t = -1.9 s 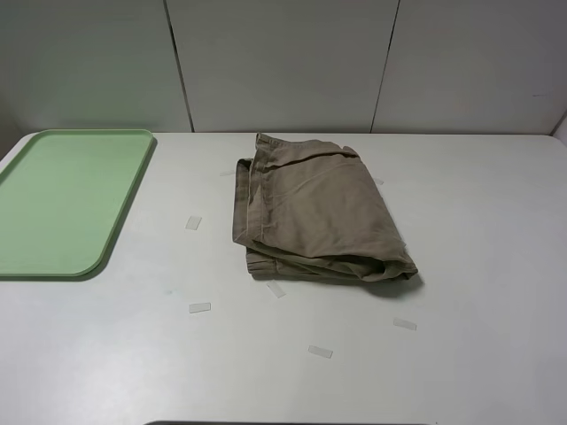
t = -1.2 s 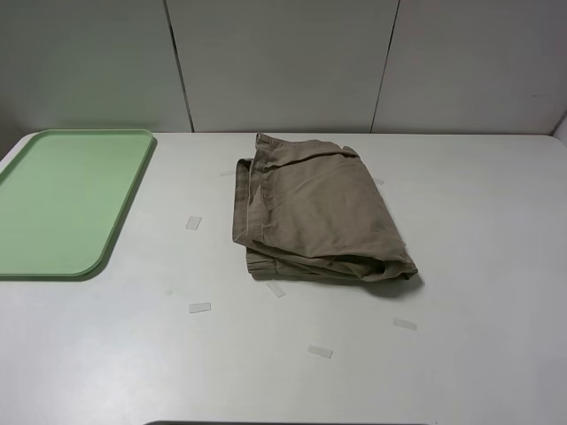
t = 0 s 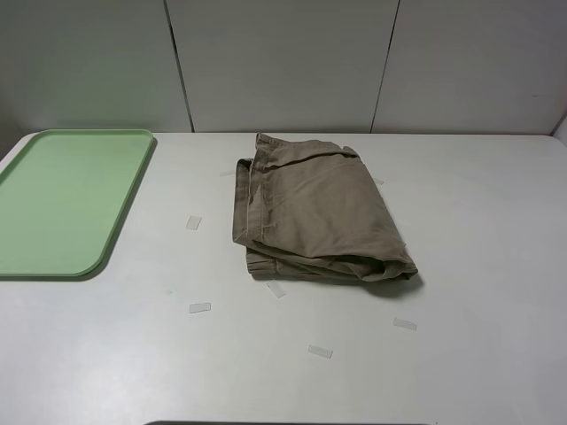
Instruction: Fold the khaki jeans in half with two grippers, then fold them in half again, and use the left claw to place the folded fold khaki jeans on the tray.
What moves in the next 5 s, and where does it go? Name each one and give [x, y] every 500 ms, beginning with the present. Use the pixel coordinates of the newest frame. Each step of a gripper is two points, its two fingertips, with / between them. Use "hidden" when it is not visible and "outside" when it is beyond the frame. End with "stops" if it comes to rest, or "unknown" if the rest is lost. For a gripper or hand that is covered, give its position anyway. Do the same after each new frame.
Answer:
left black gripper: outside outside outside outside outside outside outside [153, 182]/[117, 194] [203, 151]/[171, 175] [218, 165]/[191, 193] [234, 177]/[210, 207]

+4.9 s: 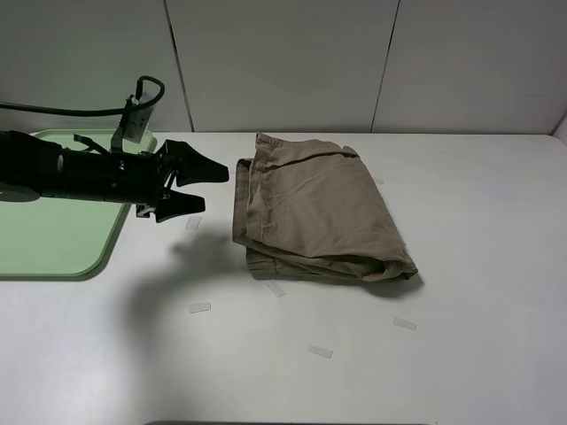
folded khaki jeans: [317, 213] [317, 213] [317, 213] [317, 213] [319, 213] [325, 212] [330, 211] stops
left black gripper: [229, 174]/[205, 205] [250, 184]/[228, 213] [251, 193]/[228, 224] [255, 203]/[228, 231] [266, 205]/[238, 231] [277, 203]/[249, 230] [289, 201]/[260, 228] [293, 198]/[265, 225] [291, 194]/[265, 220] [294, 187]/[267, 214] [302, 194]/[274, 220]

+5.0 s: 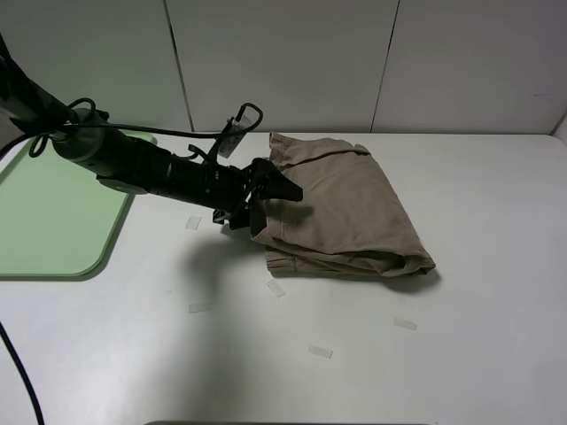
folded khaki jeans: [333, 211] [333, 211] [333, 211] [333, 211] [337, 211] [339, 209] [312, 211] [279, 215] [231, 218] [161, 200] [112, 186]
left black gripper: [302, 194]/[274, 220] [307, 194]/[278, 219] [311, 196]/[281, 219] [315, 200]/[285, 220] [304, 209]/[294, 218] [303, 209]/[297, 215] [276, 202]/[269, 207] [240, 194]/[234, 197] [192, 187]/[185, 188] [126, 168]/[119, 170] [77, 158]/[71, 159]

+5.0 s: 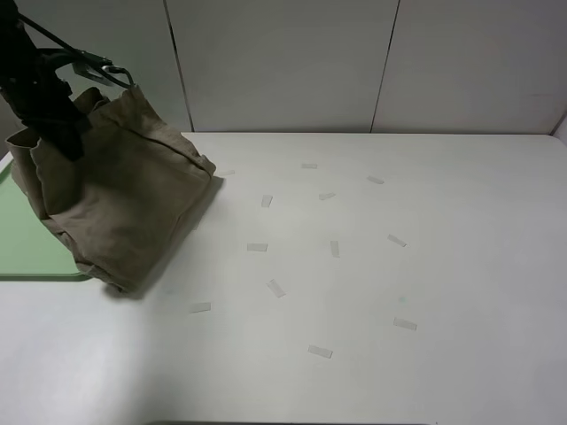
folded khaki jeans: [112, 186] [84, 175] [70, 168] [65, 173] [63, 180] [60, 188] stops
left black gripper: [77, 158]/[71, 159] [37, 151]/[32, 153] [21, 147]/[16, 149] [23, 148]/[9, 151] [27, 151]/[5, 155] [31, 151]/[0, 158] [8, 106]/[0, 115] outside outside outside outside

